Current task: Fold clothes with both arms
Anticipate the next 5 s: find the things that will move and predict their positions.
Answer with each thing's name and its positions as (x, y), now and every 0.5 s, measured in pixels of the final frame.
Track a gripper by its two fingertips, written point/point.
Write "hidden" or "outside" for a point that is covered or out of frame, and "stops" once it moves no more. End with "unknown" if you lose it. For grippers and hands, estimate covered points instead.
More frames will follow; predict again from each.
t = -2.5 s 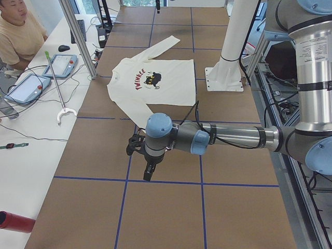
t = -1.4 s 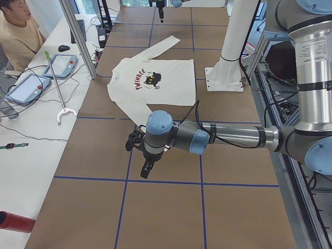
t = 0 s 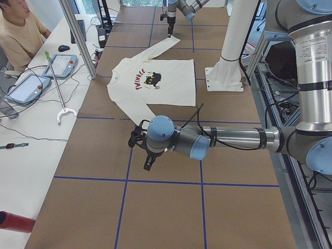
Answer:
robot's left gripper: (149, 166)/(156, 149) (149, 165)/(156, 148) (149, 165)/(156, 148) (149, 165)/(157, 148) (149, 163)/(157, 146) (149, 163)/(157, 146) (148, 161)/(156, 144) (146, 155)/(153, 139) (148, 156)/(153, 141) (155, 152)/(158, 137) (157, 152)/(160, 139)
robot's right gripper: (170, 38)/(172, 35) (170, 39)/(171, 37) (170, 38)/(170, 38) (156, 42)/(156, 42) (133, 59)/(133, 59) (137, 83)/(137, 83) (140, 91)/(143, 90) (135, 73)/(143, 72) (136, 51)/(144, 50) (138, 34)/(143, 33) (141, 30)/(145, 28)

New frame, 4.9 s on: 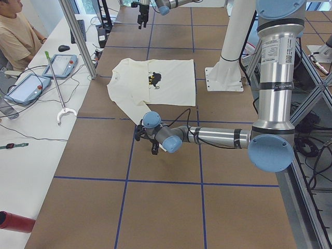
cream long-sleeve shirt: (149, 89) (149, 89) (149, 89) (149, 88) (149, 87) (150, 85) (151, 82) stops
robot's left gripper: (157, 152)/(159, 139) (160, 153)/(162, 142) (162, 152)/(164, 143) (164, 147)/(164, 147) (167, 128)/(167, 128) (152, 85)/(152, 85) (138, 53)/(138, 53) (141, 54)/(141, 53) (141, 55)/(140, 48) (140, 67)/(139, 59) (142, 76)/(142, 67)
robot's right gripper: (140, 30)/(145, 28) (141, 30)/(145, 28) (141, 30)/(145, 29) (141, 30)/(146, 29) (141, 30)/(146, 29) (142, 29)/(146, 27) (143, 26)/(148, 25) (144, 25)/(148, 24) (144, 27)/(148, 26) (156, 42)/(160, 41) (181, 58)/(184, 55)

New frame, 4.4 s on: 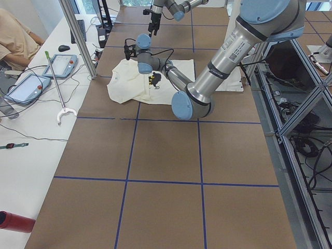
robot's left gripper: (140, 64)/(138, 56) (142, 75)/(141, 66) (143, 77)/(142, 68) (143, 77)/(143, 68) (143, 77)/(143, 67) (147, 82)/(147, 73) (175, 92)/(173, 84) (191, 103)/(188, 96) (194, 107)/(192, 101) (195, 109)/(192, 103) (195, 104)/(195, 104)
robot's right gripper: (150, 38)/(155, 36) (176, 55)/(180, 53) (188, 62)/(192, 59) (189, 62)/(192, 60) (190, 62)/(190, 61) (190, 60)/(191, 60) stops

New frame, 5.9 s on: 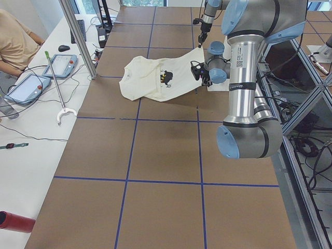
cream long-sleeve shirt: (161, 77) (154, 78) (148, 78) (147, 78) stops
robot's left gripper: (202, 84)/(202, 84) (172, 77)/(172, 77) (145, 86)/(145, 86) (133, 96)/(133, 96) (131, 99)/(131, 99) (131, 98)/(130, 96) (129, 100)/(129, 95) (128, 102)/(128, 97) (127, 103)/(127, 98) stops
robot's right gripper: (198, 48)/(198, 48) (177, 45)/(177, 45) (153, 50)/(153, 50) (140, 55)/(140, 55) (137, 55)/(137, 55) (137, 53)/(137, 53) (134, 53)/(138, 51) (142, 51)/(148, 49) (155, 55)/(161, 53) (162, 58)/(168, 55) (164, 59)/(169, 57)

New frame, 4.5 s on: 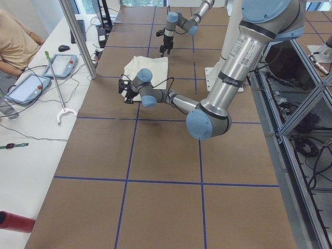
cream long-sleeve shirt: (145, 79) (145, 79) (146, 78) (147, 77) (162, 71) (176, 68) (182, 67) (181, 67) (181, 67) (180, 68) (169, 72)
robot's left gripper: (126, 103)/(126, 97) (124, 102)/(125, 97) (124, 102)/(124, 96) (124, 101)/(124, 96) (132, 93)/(132, 86) (151, 81)/(150, 72) (170, 83)/(167, 73) (178, 89)/(175, 80) (176, 91)/(174, 84) (172, 89)/(172, 88) (148, 88)/(148, 87)
robot's right gripper: (162, 58)/(168, 55) (165, 59)/(169, 57) (167, 59)/(168, 59) (170, 55)/(170, 55) (196, 45)/(196, 45) (211, 52)/(212, 50) (193, 50)/(197, 47) (183, 49)/(188, 47) (182, 50)/(187, 47) stops

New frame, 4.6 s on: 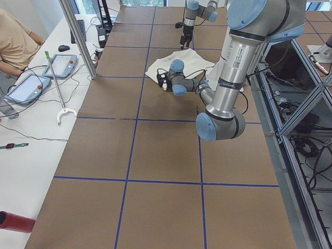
cream long-sleeve shirt: (179, 68) (165, 74) (155, 78) stops
robot's left gripper: (168, 89)/(167, 88) (139, 87)/(139, 87) (123, 84)/(122, 83) (124, 84)/(124, 78) (126, 86)/(126, 79) (126, 86)/(126, 79) (126, 86)/(126, 80) (128, 85)/(128, 78) (150, 84)/(149, 76) (174, 88)/(172, 80) (185, 95)/(182, 88)
robot's right gripper: (182, 50)/(187, 48) (180, 50)/(185, 49) (178, 51)/(183, 51) (175, 59)/(180, 57) (177, 67)/(182, 64) (177, 70)/(182, 67) (179, 70)/(181, 69) (180, 69)/(181, 69) (181, 66)/(181, 66) stops

